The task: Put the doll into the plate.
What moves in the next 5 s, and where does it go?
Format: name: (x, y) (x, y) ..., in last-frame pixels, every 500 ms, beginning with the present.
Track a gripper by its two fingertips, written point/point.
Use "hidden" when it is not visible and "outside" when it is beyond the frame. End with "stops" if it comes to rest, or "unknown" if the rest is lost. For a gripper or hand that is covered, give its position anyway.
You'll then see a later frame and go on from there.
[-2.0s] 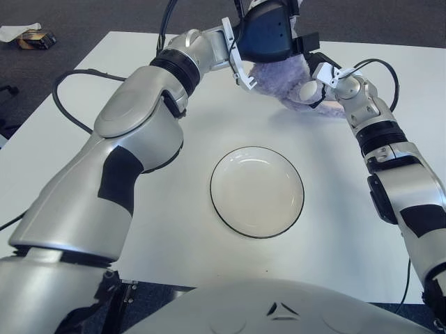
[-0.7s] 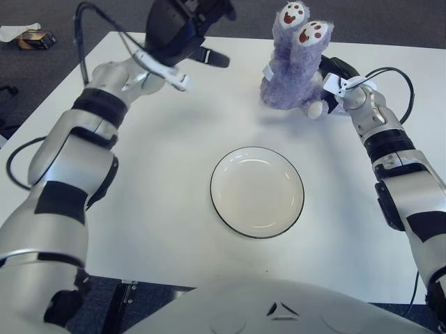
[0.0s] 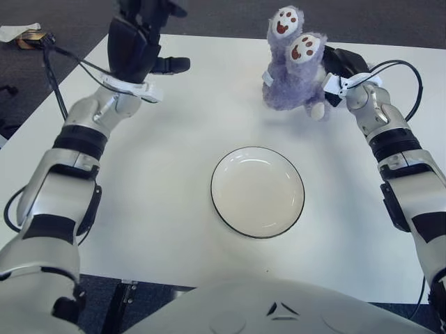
purple plush rabbit doll: (301, 75) (298, 73) (294, 78) (291, 89) (294, 99) (298, 106) (304, 123) (306, 136) (306, 144) (300, 154) (289, 162)
left gripper: (190, 64)/(186, 14) (194, 74)/(189, 31) (202, 90)/(199, 48) (212, 94)/(210, 57) (220, 96)/(219, 63) (223, 97)/(223, 65) (225, 99)/(227, 65) (230, 100)/(230, 67) (232, 102)/(232, 69) stops
right gripper: (318, 105)/(302, 79) (317, 103)/(300, 77) (309, 107)/(288, 78) (304, 113)/(282, 84) (300, 122)/(275, 96) (300, 128)/(273, 101) (301, 137)/(269, 109) (302, 148)/(268, 118) (304, 155)/(268, 126) (307, 159)/(270, 130) (307, 162)/(268, 132)

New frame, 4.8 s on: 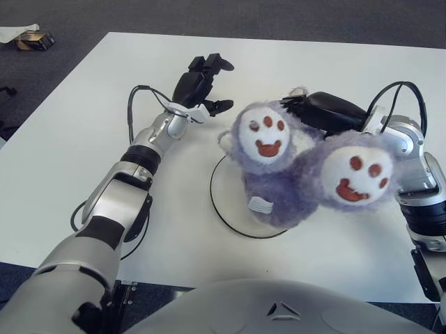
purple plush rabbit doll: (293, 160) (284, 165) (280, 167) (275, 173) (270, 177) (265, 178) (259, 178) (255, 177) stops
left gripper: (233, 103)/(234, 69) (233, 105)/(234, 71) (235, 106)/(236, 72) (235, 107)/(237, 73) (236, 108)/(238, 74) (237, 108)/(238, 75) (237, 108)/(238, 76) (237, 109)/(238, 77) (237, 109)/(238, 78) (231, 108)/(231, 77) (216, 106)/(213, 78)
right gripper: (307, 161)/(270, 131) (307, 164)/(266, 134) (307, 165)/(264, 134) (310, 168)/(264, 134) (309, 171)/(260, 130) (312, 170)/(259, 122) (327, 166)/(267, 114) (343, 152)/(277, 96) (351, 132)/(286, 73) (348, 115)/(299, 60) (339, 103)/(310, 60)

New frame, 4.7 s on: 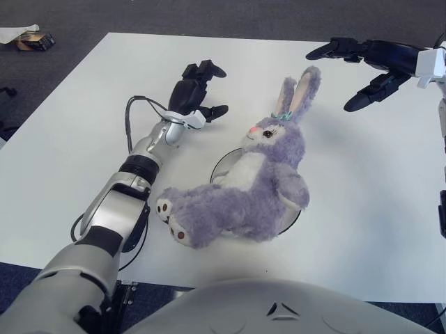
left gripper: (228, 108)/(226, 76) (209, 104)/(204, 80) (190, 100)/(182, 84) (174, 96)/(165, 87) (167, 94)/(159, 87) (166, 96)/(160, 89) (167, 100)/(163, 92) (168, 105)/(167, 95) (171, 113)/(173, 102) (174, 121)/(179, 109) (175, 122)/(181, 111)
right gripper: (344, 109)/(305, 57) (335, 99)/(312, 62) (326, 89)/(320, 66) (327, 81)/(331, 71) (341, 85)/(343, 80) (342, 91)/(342, 90) (336, 100)/(330, 105) (330, 110)/(319, 119) (328, 116)/(318, 124) (325, 121)/(317, 129) (327, 121)/(316, 129)

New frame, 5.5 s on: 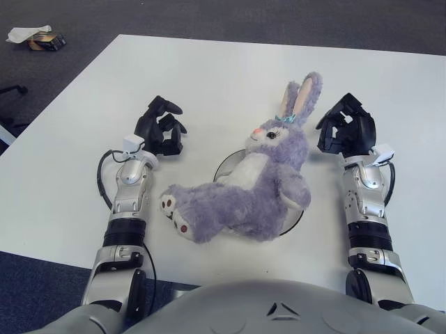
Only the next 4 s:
right gripper: (328, 120)/(316, 128) (329, 119)/(316, 127) (330, 119)/(317, 127) (329, 120)/(317, 128) (330, 120)/(325, 120) (328, 118)/(324, 115) (325, 115)/(322, 113) (323, 113)/(320, 112) (322, 112)/(318, 111)

